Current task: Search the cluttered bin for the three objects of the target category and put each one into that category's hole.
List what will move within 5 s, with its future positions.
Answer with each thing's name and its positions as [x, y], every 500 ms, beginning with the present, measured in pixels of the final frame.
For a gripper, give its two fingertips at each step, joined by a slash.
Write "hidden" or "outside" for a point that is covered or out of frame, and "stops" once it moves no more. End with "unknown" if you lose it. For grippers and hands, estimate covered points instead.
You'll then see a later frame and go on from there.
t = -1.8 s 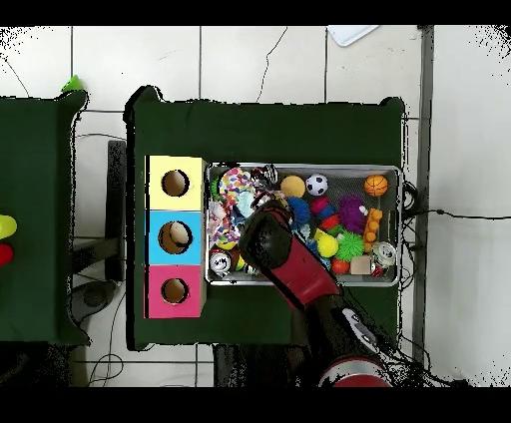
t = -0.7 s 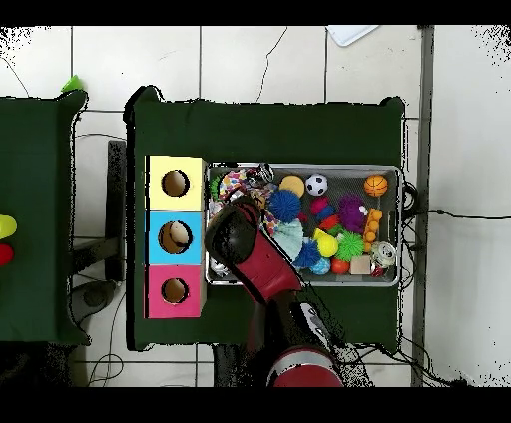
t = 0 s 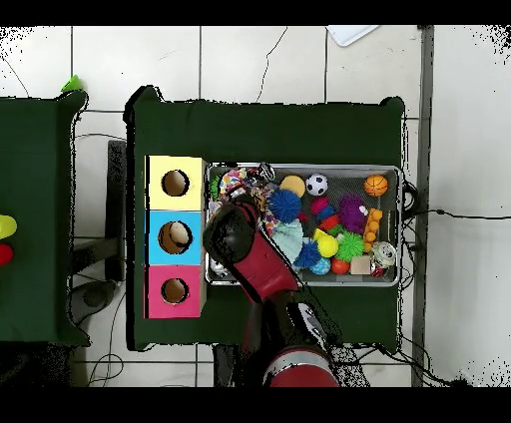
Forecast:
tan plush animal toy: [253, 196] [244, 200] [239, 206] stops
polka-dot cloth: [259, 211] [266, 211] [268, 212] [268, 212] [268, 212] [268, 212] [268, 212] [269, 210] stops
blue spiky ball: [284, 205] [293, 208] stops
gripper: [255, 192]/[257, 193] [236, 196]/[236, 196] [202, 210]/[202, 210] [196, 223]/[196, 223] [227, 256]/[227, 256] [262, 267]/[276, 273] [279, 264]/[294, 268] [289, 249]/[303, 255] [293, 238]/[308, 244] [287, 235]/[302, 241] [276, 231]/[292, 237]

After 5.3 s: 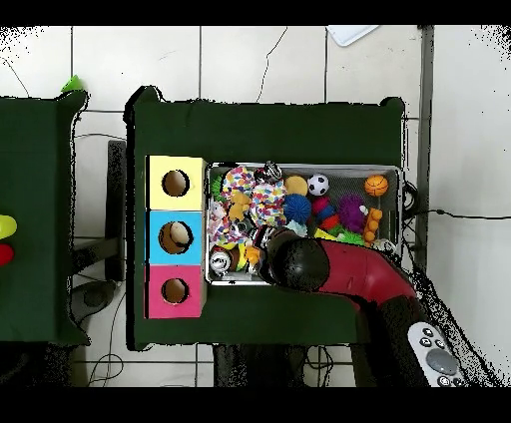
tan plush animal toy: [239, 206] [239, 206] [239, 206] [239, 206] [239, 206] [239, 205] [238, 204] [238, 204] [242, 205] [251, 207] [259, 208]
polka-dot cloth: [269, 208] [269, 208] [269, 207] [269, 206] [269, 206] [269, 206] [269, 206] [268, 206] [270, 206] [274, 204] [281, 202]
gripper: [271, 231]/[286, 237] [265, 234]/[280, 239] [261, 224]/[276, 230] [254, 208]/[269, 214] [252, 205]/[266, 211] [241, 203]/[255, 209] [230, 202]/[244, 208] [227, 205]/[241, 210] [236, 207]/[246, 211] [248, 209]/[248, 209] [262, 212]/[262, 212]

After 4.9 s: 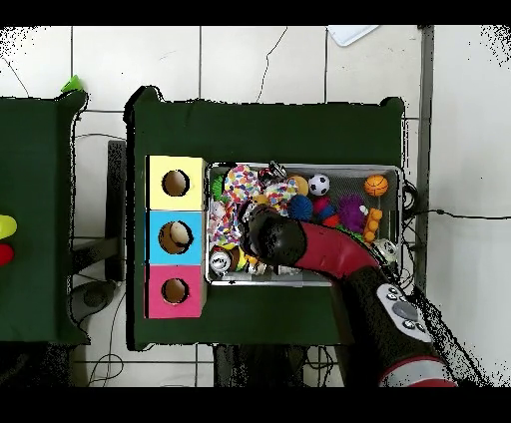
tan plush animal toy: [259, 208] hidden hidden hidden [194, 296] [193, 302] [189, 314] [180, 332] [173, 328] [171, 321] [173, 312]
gripper: [257, 209]/[257, 209] [269, 220]/[270, 220] [251, 239]/[251, 239] [212, 266]/[212, 266] [196, 293]/[197, 293] [197, 294]/[198, 295] [195, 306]/[195, 307] [185, 325]/[186, 325] [178, 321]/[179, 321] [177, 314]/[177, 314] [179, 306]/[180, 306]

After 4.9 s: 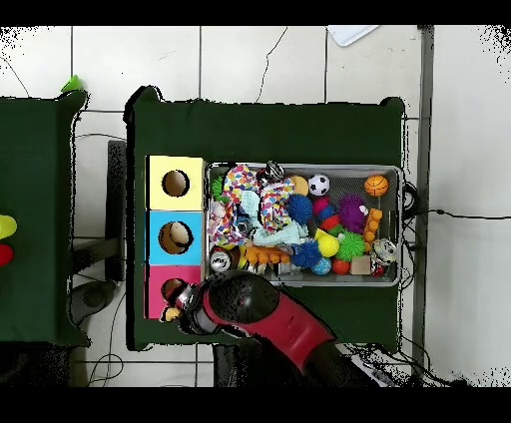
tan plush animal toy: [172, 314] [176, 304] [169, 299] [165, 299] [164, 295] [168, 289] hidden hidden [176, 288] stops
gripper: [179, 307]/[179, 308] [182, 297]/[182, 297] [174, 293]/[175, 293] [169, 292]/[169, 292] [168, 289]/[169, 290] [164, 281]/[175, 293] [164, 282]/[175, 294] [180, 293]/[192, 303] [205, 285]/[220, 292] [234, 263]/[249, 270] [258, 244]/[273, 251]

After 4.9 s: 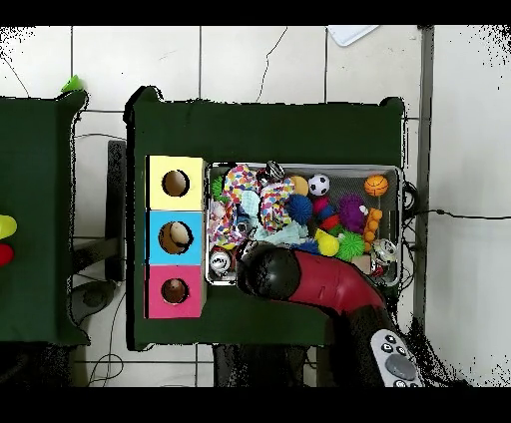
polka-dot cloth: [277, 204] [277, 204] [277, 204] [277, 204] [277, 204] [276, 204] [269, 206] [270, 210] [275, 212] [284, 211] [291, 212]
light blue cloth: [280, 234] [280, 234] [280, 234] [280, 234] [280, 234] [279, 234] [277, 234] hidden hidden hidden [297, 242]
large polka-dot cloth: [241, 184] [241, 184] [241, 184] [241, 184] [241, 184] [241, 184] [241, 185] [243, 188] [244, 188] [248, 190] [252, 192]
blue spiky ball: [299, 209] [299, 209] [299, 209] [299, 209] [299, 209] hidden hidden [299, 209] [304, 209] [315, 207] [321, 205]
crushed dark can: [272, 172] [272, 172] [272, 172] [272, 172] [272, 172] [272, 172] [272, 172] [272, 176] [273, 177] [277, 179] [281, 180]
gripper: [253, 249]/[268, 256] [276, 232]/[290, 240] [294, 217]/[308, 225] [297, 209]/[310, 217] [294, 204]/[307, 213] [275, 193]/[289, 202] [257, 200]/[270, 208] [258, 221]/[272, 227] [268, 219]/[281, 224] [291, 223]/[291, 223] [301, 223]/[301, 223]

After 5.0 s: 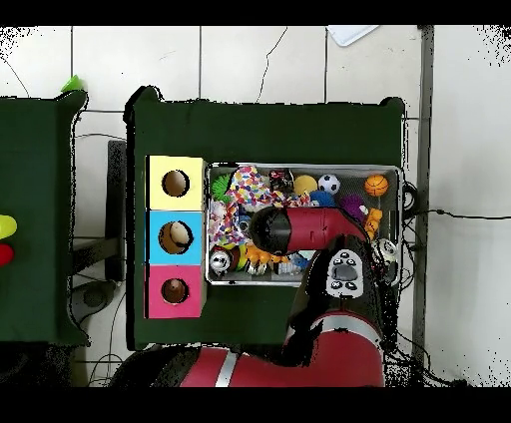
polka-dot cloth: [291, 212] [299, 212] [325, 214] [344, 217] [352, 217] [361, 218] [370, 219] [386, 222] [393, 225] [384, 234] [376, 238]
light blue cloth: [297, 242] [300, 242] [313, 245] [328, 247] [334, 246] [337, 244] [339, 241] [343, 238] [346, 237] [340, 239] [337, 239]
large polka-dot cloth: [252, 192] [256, 192] [267, 194] [272, 196] stops
blue spiky ball: [321, 205] [325, 204] [334, 204] [337, 205] stops
gripper: [301, 223]/[301, 223] [308, 222]/[308, 222] [326, 224]/[326, 224] [347, 233]/[347, 233] [354, 236]/[354, 236] [360, 236]/[360, 236] [370, 238]/[370, 238] [369, 239]/[384, 240] [371, 238]/[387, 242] [358, 240]/[373, 246] [345, 239]/[358, 246]

